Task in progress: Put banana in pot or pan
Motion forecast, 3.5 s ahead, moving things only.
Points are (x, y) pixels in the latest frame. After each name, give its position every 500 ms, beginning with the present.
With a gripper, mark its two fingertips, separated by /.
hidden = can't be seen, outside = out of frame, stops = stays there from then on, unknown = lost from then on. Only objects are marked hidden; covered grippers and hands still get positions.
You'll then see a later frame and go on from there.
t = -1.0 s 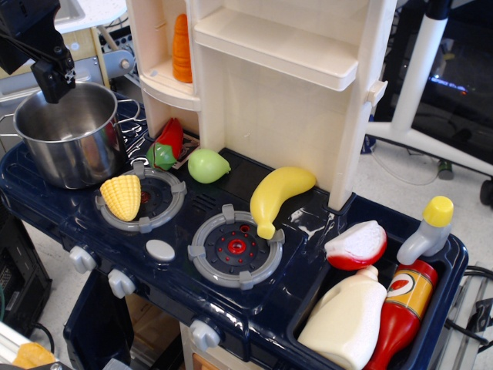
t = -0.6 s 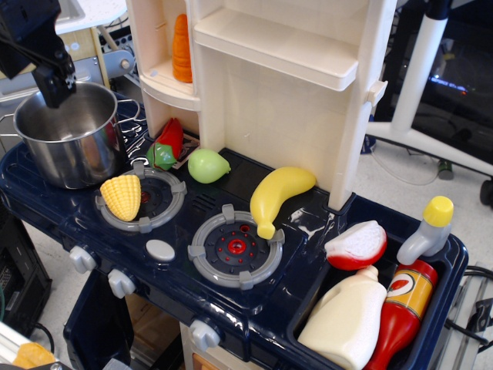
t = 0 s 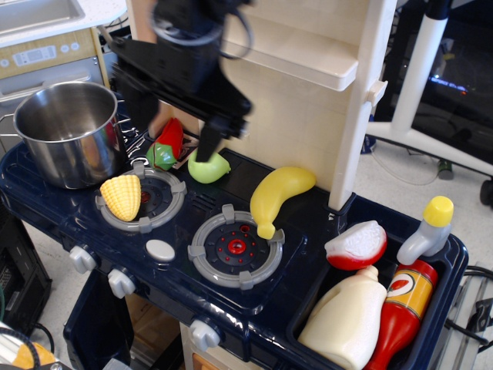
yellow toy banana: (277, 193) (277, 193) (277, 193) (280, 197) (255, 183) (176, 150) (48, 108) (45, 86)
black robot gripper: (140, 129)/(203, 160) (221, 188)/(287, 218) (230, 203)/(292, 226) (242, 219)/(289, 234) (217, 214)/(260, 226) (128, 185)/(180, 198) (0, 129)/(45, 142) (2, 108)/(41, 122)

